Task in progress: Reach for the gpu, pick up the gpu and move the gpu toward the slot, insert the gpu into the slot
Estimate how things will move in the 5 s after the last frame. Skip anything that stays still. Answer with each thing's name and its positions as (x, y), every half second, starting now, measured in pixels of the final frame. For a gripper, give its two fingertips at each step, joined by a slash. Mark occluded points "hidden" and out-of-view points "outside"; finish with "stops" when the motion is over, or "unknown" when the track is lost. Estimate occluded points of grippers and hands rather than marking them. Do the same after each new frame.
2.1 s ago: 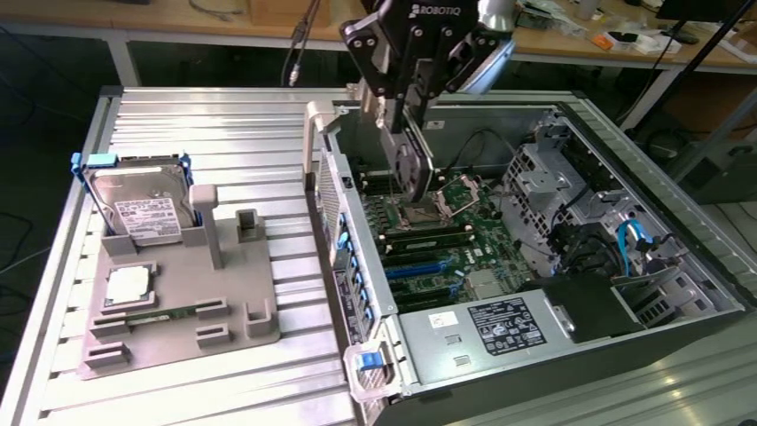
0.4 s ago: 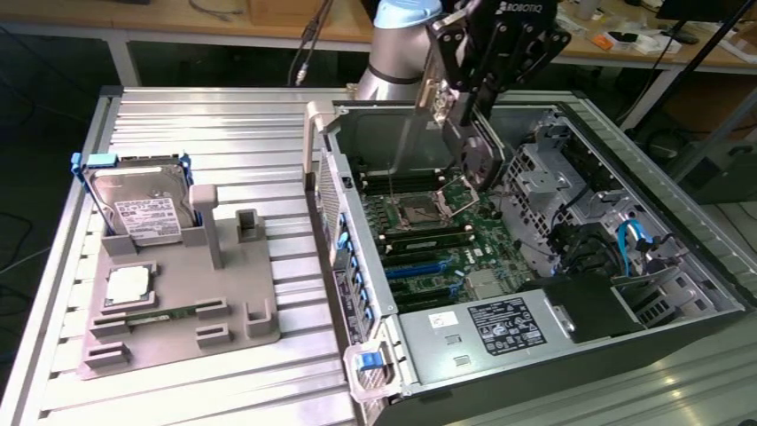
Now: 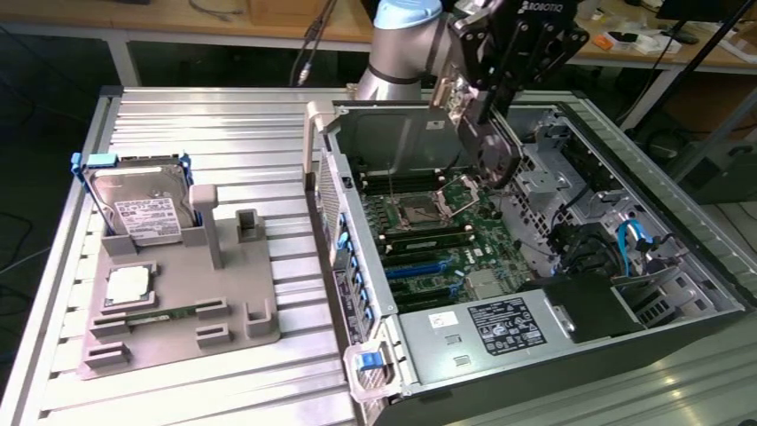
graphics card: (481, 131) (499, 129) (512, 127) (522, 125) (521, 125) (521, 125) (521, 125) (518, 126) (515, 127) (511, 128) (508, 129)
gripper: (492, 114)/(478, 115) (511, 111)/(497, 112) (526, 109)/(513, 110) (535, 109)/(522, 110) (535, 109)/(522, 110) (535, 109)/(522, 110) (535, 109)/(522, 110) (534, 109)/(522, 111) (531, 112)/(520, 115) (528, 115)/(518, 119) (525, 117)/(518, 122)

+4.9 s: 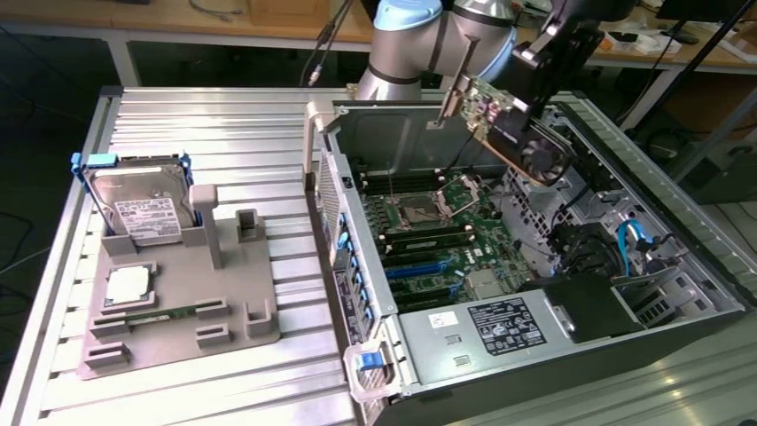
graphics card: (509, 129) (507, 131) (505, 131) (503, 132) (501, 133) (499, 134) (498, 135) (496, 137) (494, 138) (493, 141) (491, 144)
gripper: (526, 117)/(518, 122) (524, 118)/(517, 124) (523, 119)/(517, 125) (521, 120)/(517, 127) (519, 120)/(516, 128) (517, 121)/(516, 130) (516, 122)/(516, 131) (514, 124)/(515, 133) (512, 125)/(515, 134) stops

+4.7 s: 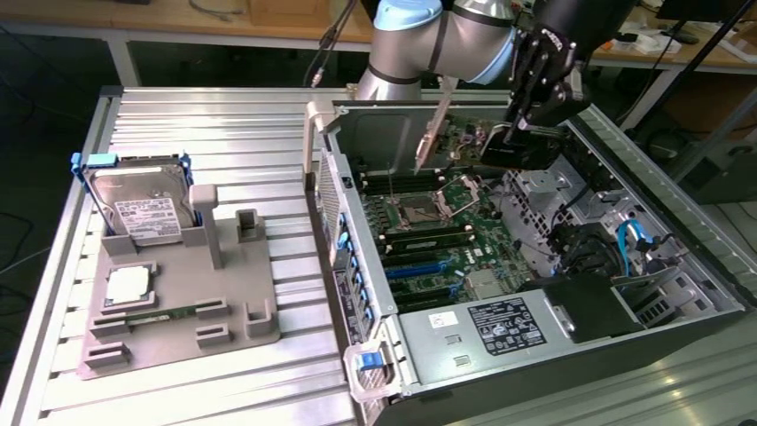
graphics card: (492, 142) (491, 145) (489, 148) (486, 151) (480, 166) (464, 192) (441, 225) (434, 234) (431, 238) (428, 241) (424, 244)
gripper: (509, 127)/(514, 137) (508, 128)/(513, 138) (506, 130)/(512, 140) (504, 132)/(511, 142) (503, 138)/(511, 148) (481, 165)/(488, 175) (457, 202)/(462, 213) (447, 224)/(451, 235) (446, 228)/(450, 238) (440, 231)/(445, 242) (437, 234)/(442, 245)

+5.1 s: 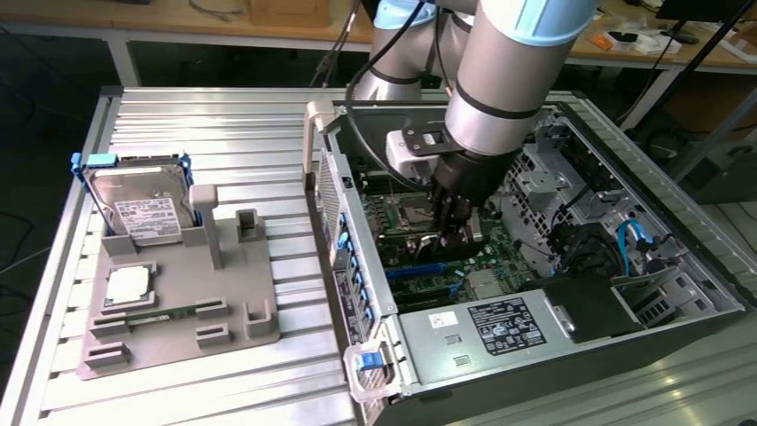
gripper: (437, 234)/(441, 245) (435, 236)/(439, 247) (433, 238)/(437, 249) (432, 240)/(436, 251) (430, 242)/(434, 252) (428, 242)/(432, 253) stops

